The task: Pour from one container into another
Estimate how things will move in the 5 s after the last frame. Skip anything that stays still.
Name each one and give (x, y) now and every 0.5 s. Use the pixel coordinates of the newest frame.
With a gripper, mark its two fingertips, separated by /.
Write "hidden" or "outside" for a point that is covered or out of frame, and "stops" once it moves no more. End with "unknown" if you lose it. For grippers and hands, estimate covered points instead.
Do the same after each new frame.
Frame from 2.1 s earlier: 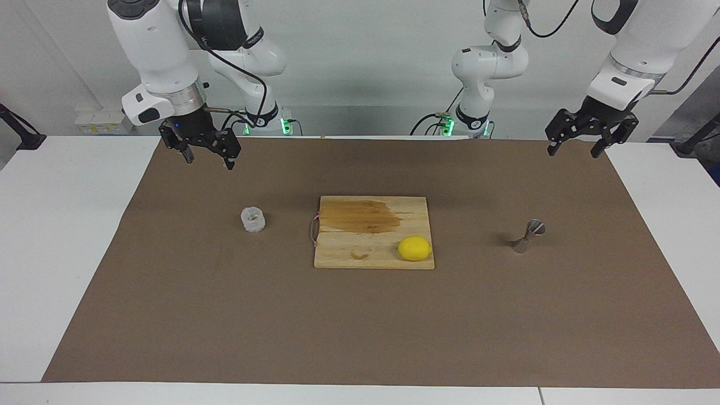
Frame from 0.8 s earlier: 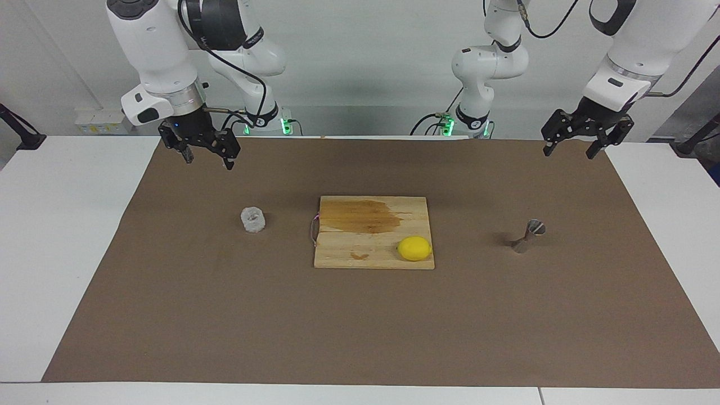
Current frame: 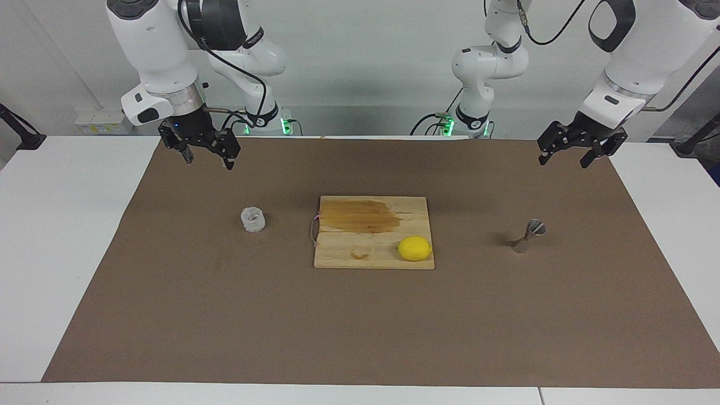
robot's left gripper: (544, 161)/(582, 164) (554, 183)/(581, 178) (566, 202)/(572, 185) (580, 223)/(573, 198) (576, 240)/(564, 211) (564, 245)/(550, 216) (551, 244)/(538, 217) (546, 247)/(531, 221) stops

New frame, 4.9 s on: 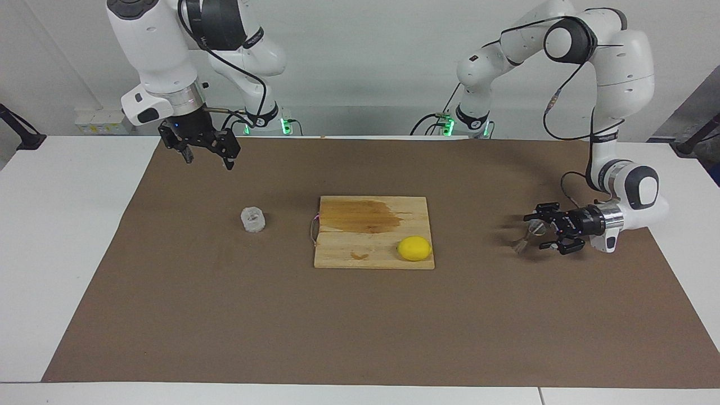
metal jigger: (529, 236) (529, 236) (529, 236) (529, 236) (527, 237) (525, 237) (513, 233) (480, 231) (441, 222) (406, 212) (380, 209)
robot's left gripper: (541, 246)/(526, 220) (537, 244)/(524, 222) (533, 242)/(523, 226) (532, 241)/(524, 227) (532, 240)/(525, 228) (531, 241)/(524, 229) (522, 235)/(515, 221) (485, 236)/(478, 222) (447, 228)/(441, 214) (407, 216)/(400, 203) (375, 211)/(368, 200)

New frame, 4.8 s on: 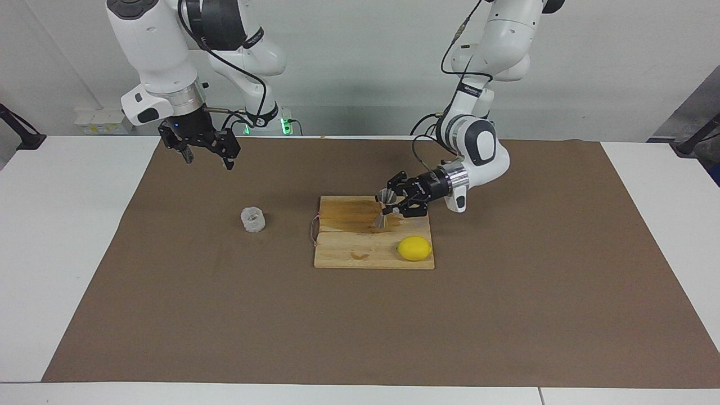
metal jigger: (384, 209) (374, 209) (369, 210) stops
robot's left gripper: (383, 213)/(377, 201) (373, 213)/(366, 202) (368, 215)/(361, 205) (364, 214)/(358, 204) (365, 216)/(359, 205) (373, 221)/(359, 199) (377, 222)/(363, 201) (381, 217)/(372, 195) (395, 215)/(390, 192) (426, 217)/(426, 194) (475, 215)/(482, 192)

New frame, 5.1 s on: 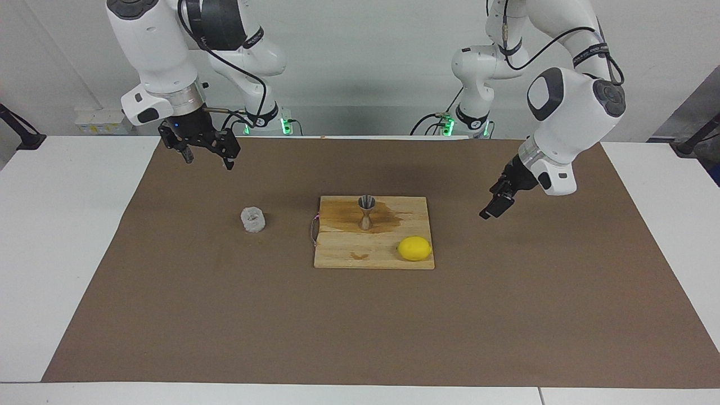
small clear glass: (253, 219) (253, 219) (253, 219) (253, 219) (253, 219) (253, 219) (253, 219) (253, 219) (254, 219) (265, 220) (294, 216)
robot's left gripper: (484, 216)/(493, 194) (523, 219)/(541, 204) (550, 209)/(584, 205) (548, 189)/(586, 188) (552, 172)/(591, 172) (558, 171)/(596, 169) (561, 171)/(599, 169) stops
robot's right gripper: (192, 161)/(229, 167) (192, 161)/(229, 167) (192, 161)/(229, 167) (198, 182)/(236, 179) (214, 206)/(243, 186) (225, 227)/(240, 201) (241, 230)/(252, 205) (247, 233)/(256, 208) (251, 230)/(256, 216) (260, 231)/(265, 217) (293, 228)/(298, 213)

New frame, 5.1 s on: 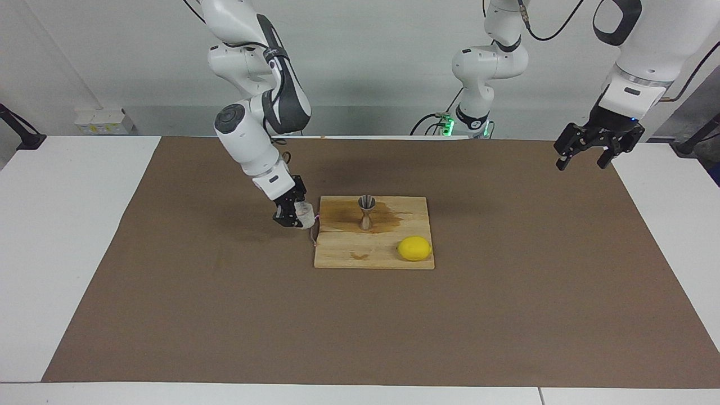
small clear glass: (303, 215) (314, 210) (327, 206) (340, 208) (342, 208) (342, 210) (349, 209) (354, 206) (352, 206) (351, 203) (350, 199)
robot's right gripper: (301, 226)/(306, 211) (310, 223)/(315, 208) (322, 218)/(327, 203) (336, 219)/(339, 205) (339, 217)/(339, 203) (337, 219)/(336, 206) (345, 218)/(344, 206) (353, 213)/(351, 202) (349, 215)/(346, 204) (349, 208)/(346, 200) (347, 207)/(344, 199)

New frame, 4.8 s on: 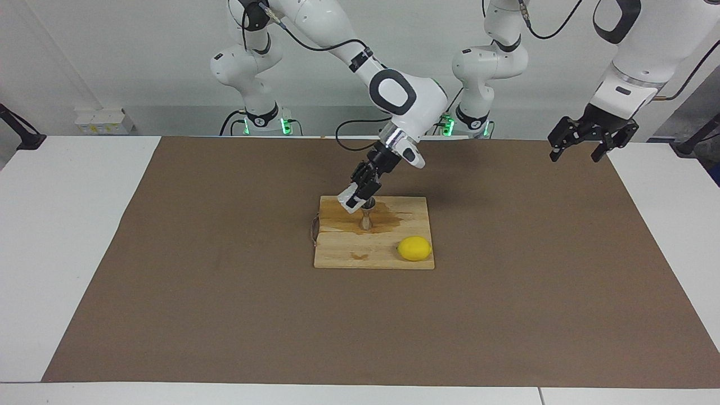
small clear glass: (351, 199) (349, 198) (350, 198) (351, 199) (354, 198) (354, 198) (354, 198) (352, 201) (352, 201) (339, 203) (319, 208)
robot's right gripper: (348, 206)/(346, 198) (347, 204)/(344, 198) (347, 204)/(344, 199) (349, 204)/(345, 200) (352, 204)/(348, 199) (352, 205)/(347, 200) (353, 205)/(347, 199) (351, 206)/(345, 201) (352, 208)/(348, 201) (334, 212)/(335, 202) (300, 221)/(307, 207)

